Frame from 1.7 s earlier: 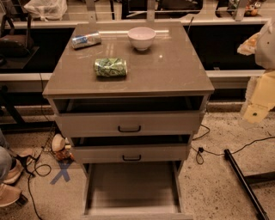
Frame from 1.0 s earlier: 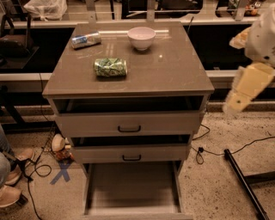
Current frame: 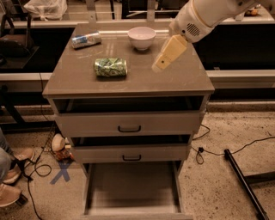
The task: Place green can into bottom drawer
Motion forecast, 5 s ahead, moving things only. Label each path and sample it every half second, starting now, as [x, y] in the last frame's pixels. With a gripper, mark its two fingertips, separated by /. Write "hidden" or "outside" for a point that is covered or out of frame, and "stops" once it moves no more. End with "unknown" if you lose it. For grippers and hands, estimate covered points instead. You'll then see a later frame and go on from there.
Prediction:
green can: [110, 67] [110, 67] [110, 67] [110, 67] [110, 67] [110, 67] [111, 67] [114, 67] [132, 71] [157, 83] [171, 94]
robot gripper: [155, 70]/[170, 27] [153, 71]/[167, 29] [142, 75]/[153, 36] [128, 80]/[135, 45] [119, 83]/[123, 51] [114, 82]/[117, 52] [113, 79]/[115, 56] [115, 76]/[117, 60] [131, 81]/[136, 64] [153, 93]/[161, 75] [166, 104]/[176, 86]

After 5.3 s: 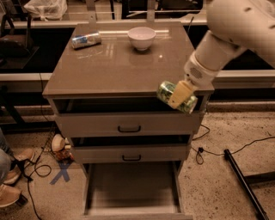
green can: [177, 98] [174, 121] [157, 141] [146, 148] [145, 154] [143, 166] [141, 177] [135, 183] [135, 184] [134, 186] [133, 186]
robot gripper: [171, 107]/[182, 89] [169, 131]/[178, 113] [151, 150]/[160, 134] [140, 156]/[149, 141] [139, 162]/[148, 148] [137, 173]/[146, 160] [136, 184]/[143, 172] [130, 189]/[137, 178] [129, 189]/[137, 179] [128, 191]/[135, 181] [128, 192]/[135, 182]

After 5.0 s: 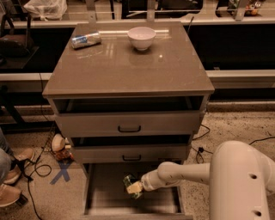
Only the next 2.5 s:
green can: [133, 186] [131, 187] [128, 188] [127, 190] [125, 194] [127, 192]
robot gripper: [128, 192]/[135, 182] [125, 192]/[132, 183] [122, 192]/[129, 183] [120, 194]/[128, 185] [115, 197]/[128, 181] [118, 198]/[129, 180]

